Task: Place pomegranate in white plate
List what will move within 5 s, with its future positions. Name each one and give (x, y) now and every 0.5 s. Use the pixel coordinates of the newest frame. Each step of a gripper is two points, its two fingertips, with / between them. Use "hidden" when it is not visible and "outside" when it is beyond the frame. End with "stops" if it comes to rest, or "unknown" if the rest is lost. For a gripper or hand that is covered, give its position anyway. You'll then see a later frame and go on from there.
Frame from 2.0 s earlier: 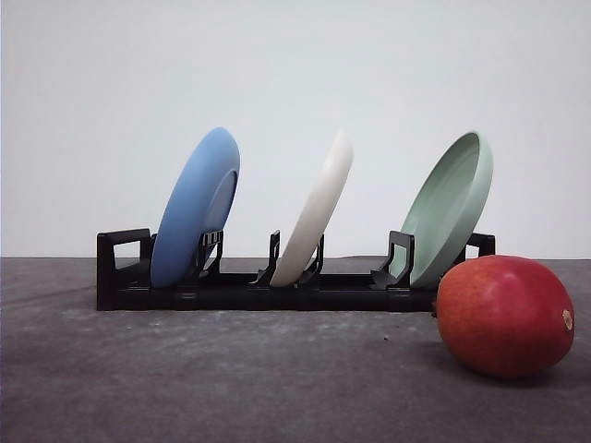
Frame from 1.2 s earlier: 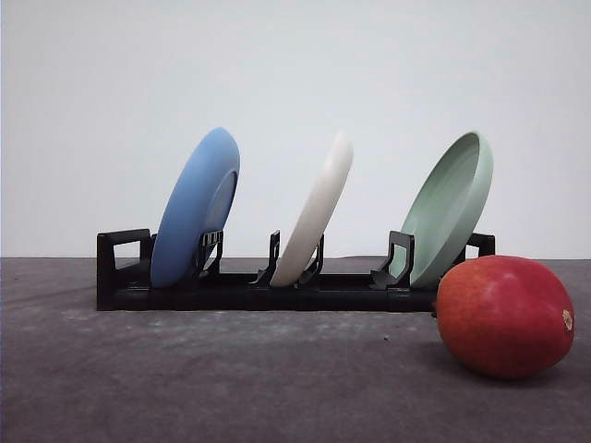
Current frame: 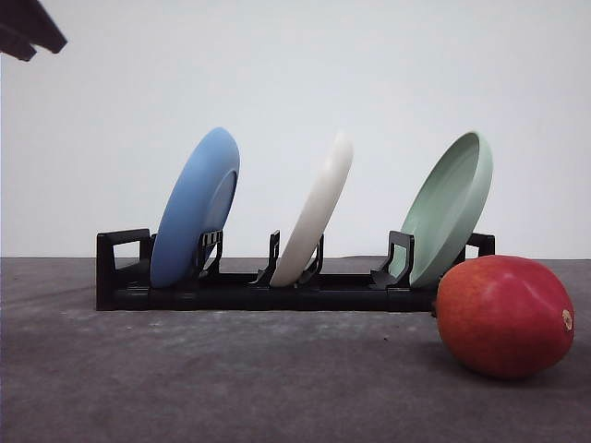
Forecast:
white plate: (313, 209) (313, 209) (313, 209) (313, 209) (313, 209) (312, 195) (291, 156) (241, 112) (196, 102) (192, 216) (255, 290)
robot's left gripper: (38, 54)/(62, 46) (136, 32)/(159, 19) (280, 115)/(312, 110) (330, 187)/(365, 191) (352, 199)/(356, 200) (351, 186)/(352, 186) (339, 101)/(340, 100) (320, 13)/(321, 12) outside (308, 156)/(309, 156) (353, 314)/(353, 315)

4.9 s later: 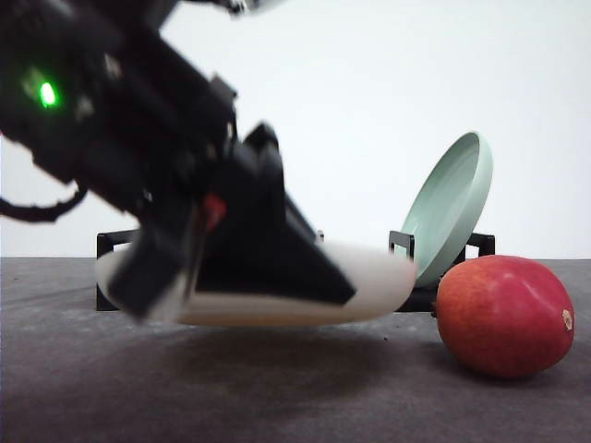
white plate: (257, 282) (249, 320) (242, 358) stops
red pomegranate: (504, 317) (504, 317) (504, 317) (504, 317) (504, 317) (504, 317) (505, 317) (494, 305) (384, 212) (262, 272) (264, 306)
robot's left gripper: (354, 254)/(355, 255) (347, 339)/(349, 347) (313, 279)/(339, 293) (98, 208)/(120, 196) outside/(20, 148) outside outside outside outside stops
robot's right gripper: outside outside outside outside outside (531, 130)/(581, 156) (439, 232)/(503, 246) (446, 332)/(514, 337) (379, 236)/(435, 252) (202, 259)/(264, 274) (198, 310)/(265, 317)

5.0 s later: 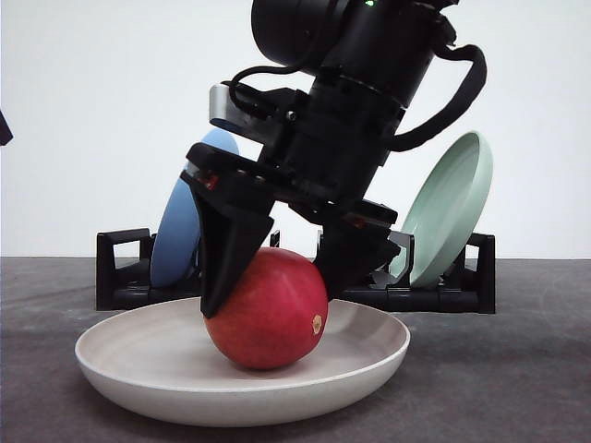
red pomegranate: (265, 308) (255, 306) stops
robot's left gripper: outside/(0, 145) outside/(0, 145) outside/(0, 145) outside/(1, 144) outside outside outside outside outside stops
robot's right gripper: (194, 317)/(271, 325) (187, 235)/(261, 252) (313, 157)/(370, 186) (473, 182)/(533, 209) (500, 184)/(504, 186) (500, 183)/(504, 184) (500, 182)/(504, 184) (500, 183)/(504, 184) (500, 183)/(504, 184) (510, 182)/(514, 183) outside

